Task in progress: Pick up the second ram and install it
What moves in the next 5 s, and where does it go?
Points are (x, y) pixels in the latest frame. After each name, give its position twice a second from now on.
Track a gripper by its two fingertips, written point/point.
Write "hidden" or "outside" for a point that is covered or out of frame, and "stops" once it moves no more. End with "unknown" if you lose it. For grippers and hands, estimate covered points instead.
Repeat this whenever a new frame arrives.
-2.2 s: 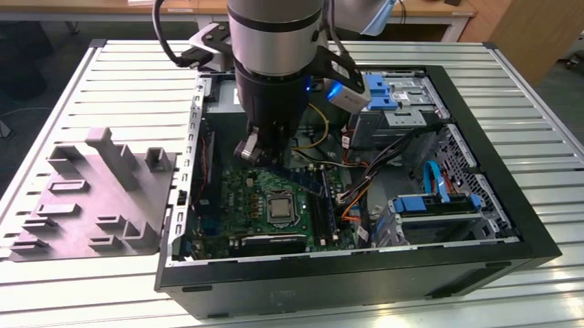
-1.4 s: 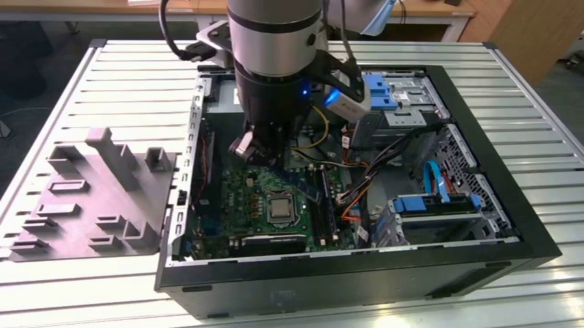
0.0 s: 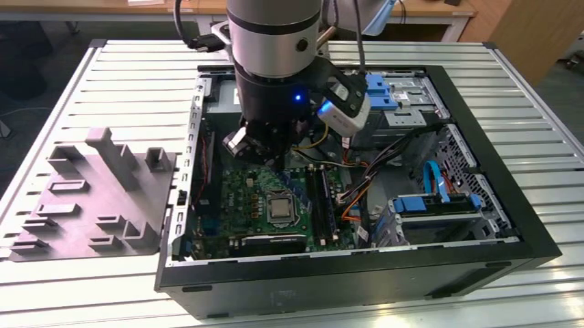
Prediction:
blue RAM stick: (278, 172) (278, 172) (278, 173) (278, 173) (278, 173) (278, 174) (278, 174) (278, 174) (281, 174) (286, 175) (293, 175)
gripper: (279, 173)/(278, 174) (279, 173)/(278, 174) (280, 174)/(279, 174) (280, 174)/(279, 175) (280, 175)/(279, 175) (281, 175)/(279, 175) (281, 176)/(280, 176) (281, 176)/(280, 176) (281, 176)/(280, 176) (287, 176)/(286, 176) (296, 176)/(295, 176)

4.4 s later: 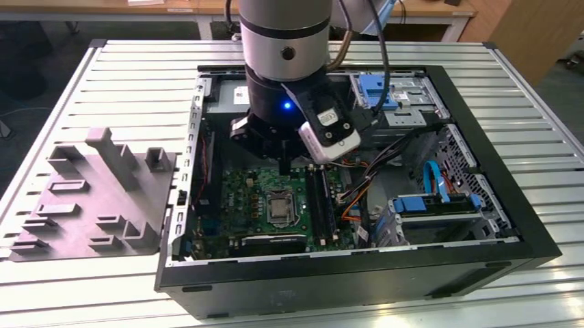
blue RAM stick: (285, 175) (292, 175) (300, 176) (307, 176) (313, 177) (316, 178) (318, 178) (319, 179) (320, 181) (323, 183) (326, 184)
gripper: (286, 176)/(284, 176) (294, 176)/(293, 176) (301, 176)/(299, 176) (307, 176)/(306, 176) (313, 176)/(312, 176) (317, 177)/(316, 177) (317, 177)/(316, 177) (318, 179)/(317, 179) (320, 180)/(319, 180) (323, 181)/(322, 181) (325, 183)/(324, 183)

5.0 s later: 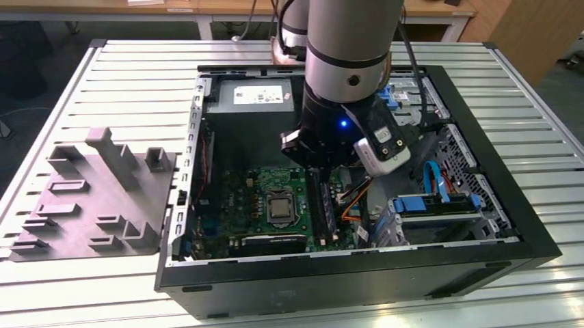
blue RAM stick: (326, 184) (325, 187) (324, 190) (323, 191) (323, 193) stops

